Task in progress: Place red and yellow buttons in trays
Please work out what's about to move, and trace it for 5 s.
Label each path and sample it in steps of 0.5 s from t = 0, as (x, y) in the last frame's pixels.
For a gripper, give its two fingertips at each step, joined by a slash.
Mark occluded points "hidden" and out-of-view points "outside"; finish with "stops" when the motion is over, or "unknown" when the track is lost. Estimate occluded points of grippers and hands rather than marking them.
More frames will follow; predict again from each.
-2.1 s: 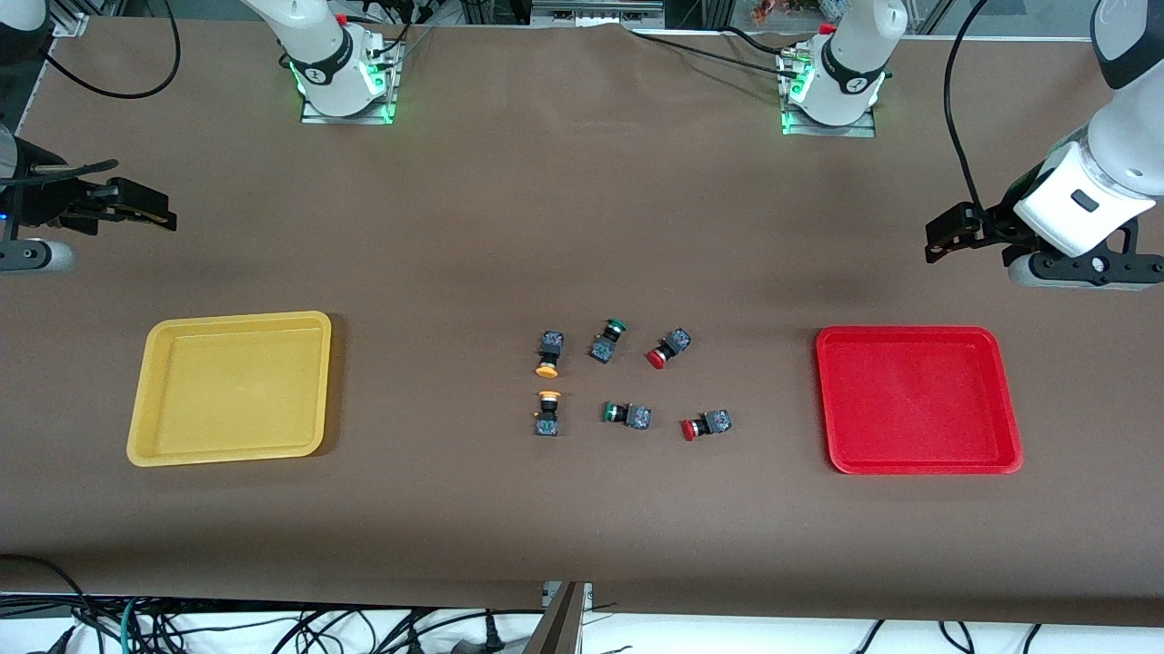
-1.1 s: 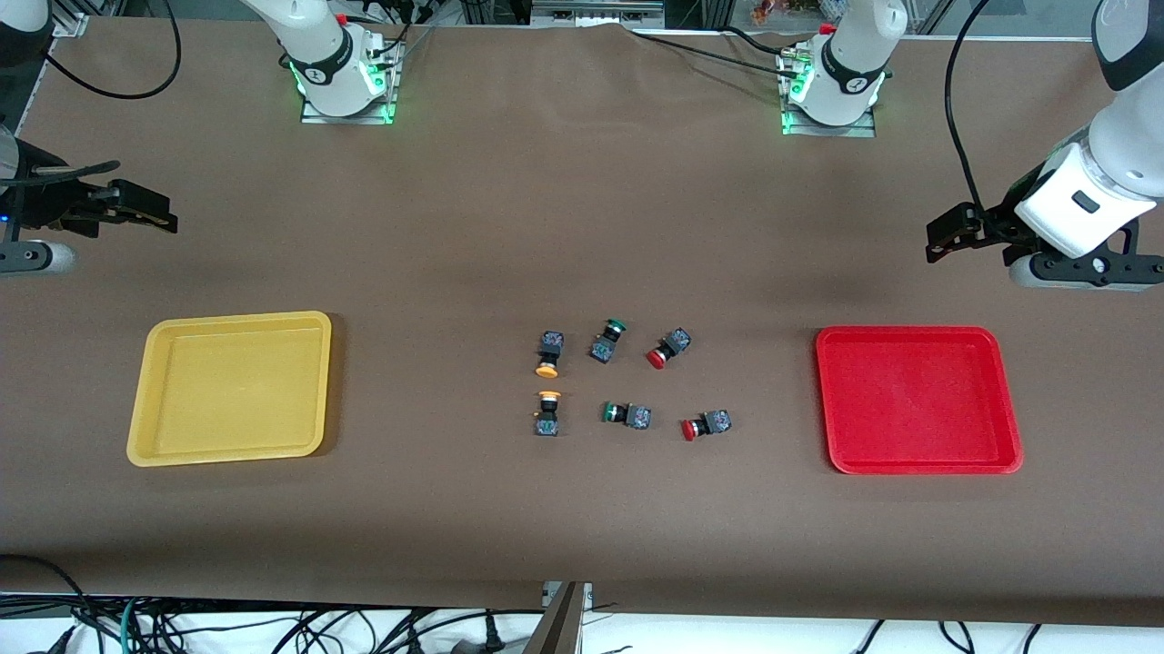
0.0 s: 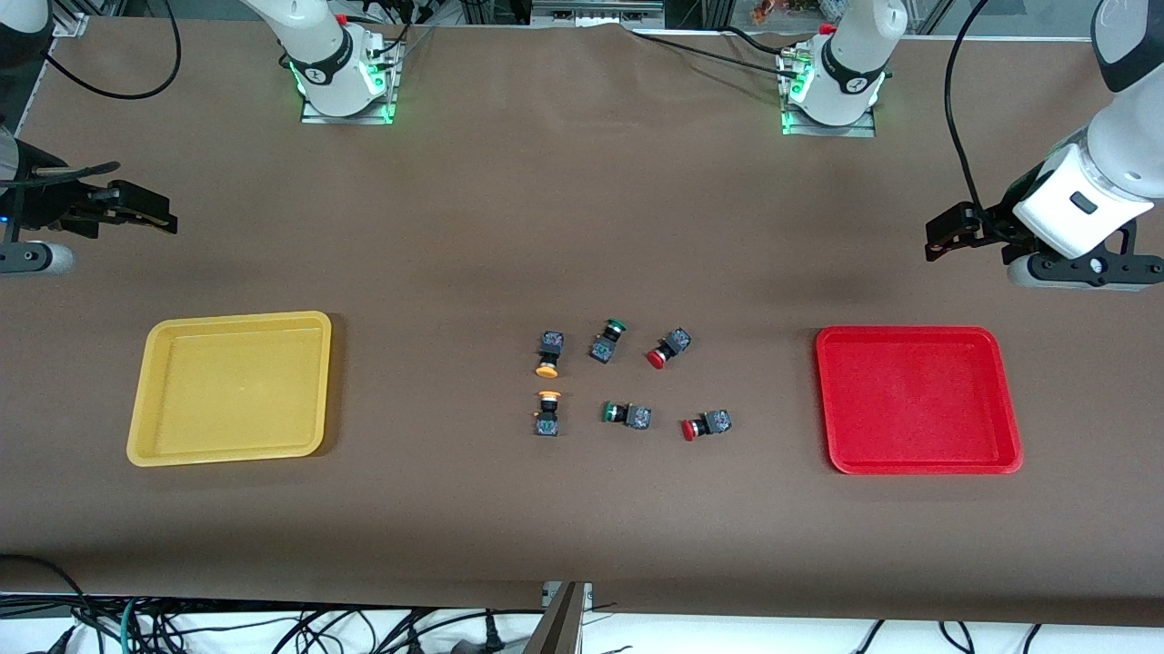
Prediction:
red push button: (706, 425) (706, 425) (706, 425) (706, 425) (706, 425) (706, 425) (706, 426) (733, 420) (816, 397) (875, 379) (868, 378)
yellow push button: (549, 352) (549, 352) (549, 352) (549, 352) (549, 352) (549, 352) (549, 352) (549, 352) hidden hidden (320, 403)
robot's left gripper: (929, 254)/(999, 257) (919, 255)/(988, 258) (821, 295)/(882, 307) (740, 351)/(786, 381) (693, 388)/(723, 430) (680, 400)/(708, 441) (688, 414)/(703, 435) (718, 423)/(732, 442) (831, 403)/(846, 423) (857, 378)/(869, 396) (850, 365)/(878, 405)
robot's right gripper: (99, 231)/(171, 227) (100, 232)/(173, 229) (105, 236)/(177, 232) (161, 276)/(229, 269) (308, 330)/(368, 324) (427, 349)/(481, 352) (505, 347)/(552, 358) (520, 343)/(565, 352) (535, 347)/(555, 351) (481, 374)/(503, 377) (315, 388)/(338, 386)

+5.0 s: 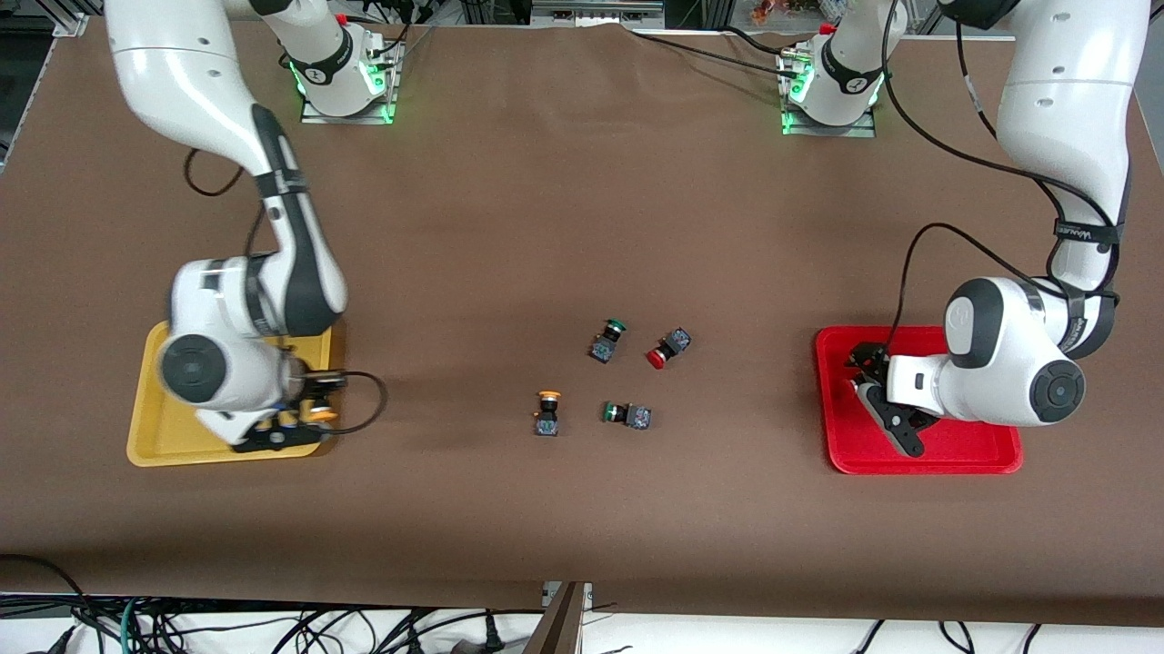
red push button: (669, 347) (669, 347) hidden hidden hidden hidden hidden hidden (915, 386) stops
yellow push button: (320, 403) (217, 378) (190, 378) (200, 383) stops
robot's left gripper: (848, 364)/(877, 404) (739, 340)/(778, 372) (653, 331)/(695, 356) (655, 341)/(692, 366) (676, 351)/(695, 363) (796, 349)/(817, 363) (912, 370)/(930, 389) (915, 378)/(930, 399) (915, 368)/(948, 411) (937, 346)/(995, 382) (989, 336)/(1062, 355)
robot's right gripper: (308, 388)/(332, 386) (203, 368)/(226, 366) (177, 369)/(199, 367) (184, 378)/(211, 374) (197, 403)/(249, 388) (329, 408)/(382, 398) (432, 411)/(484, 403) (493, 417)/(543, 405) (520, 420)/(569, 412) (529, 430)/(560, 424) (503, 437)/(526, 434)

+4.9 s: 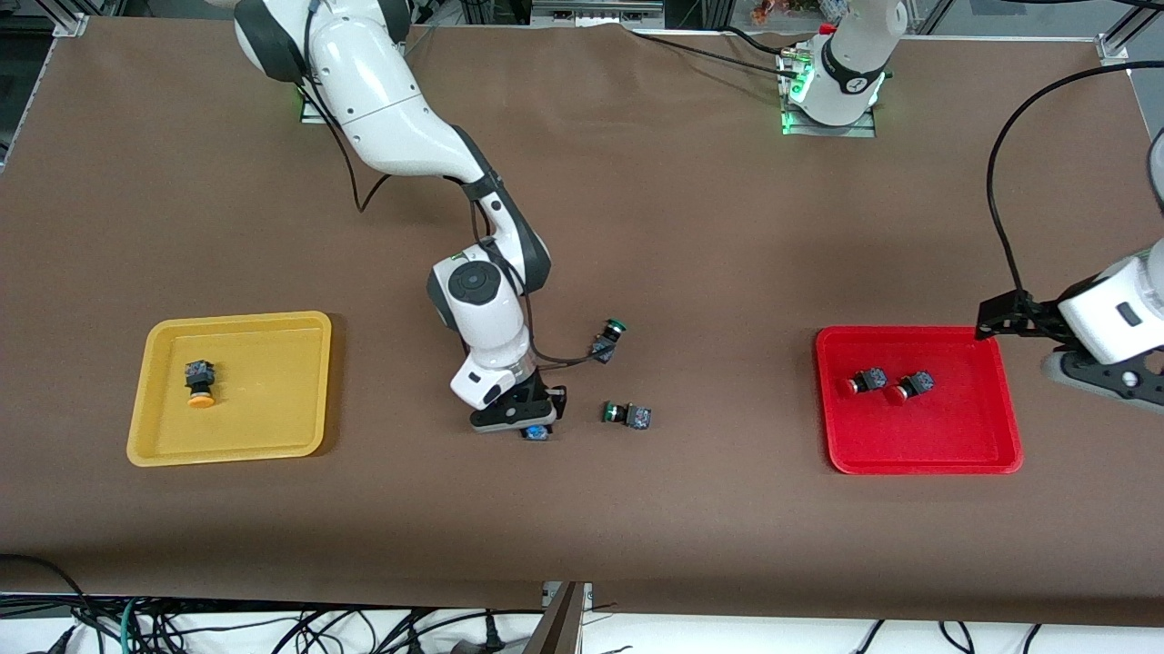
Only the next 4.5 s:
yellow push button: (536, 418) hidden hidden (232, 399) (245, 393) (255, 383) stops
robot's left gripper: (980, 334)/(1051, 355) (989, 324)/(1064, 338) (944, 266)/(1015, 270) (957, 261)/(1022, 261) (954, 262)/(1020, 263) (952, 265)/(1018, 266) (951, 263)/(1017, 264) (942, 262)/(1008, 264) stops
robot's right gripper: (523, 434)/(545, 431) (398, 438)/(422, 431) (275, 421)/(297, 408) (230, 402)/(250, 390) (240, 399)/(264, 386) (196, 400)/(245, 375) (148, 344)/(208, 330) (140, 260)/(213, 252) (111, 193)/(190, 183) (91, 178)/(168, 173)

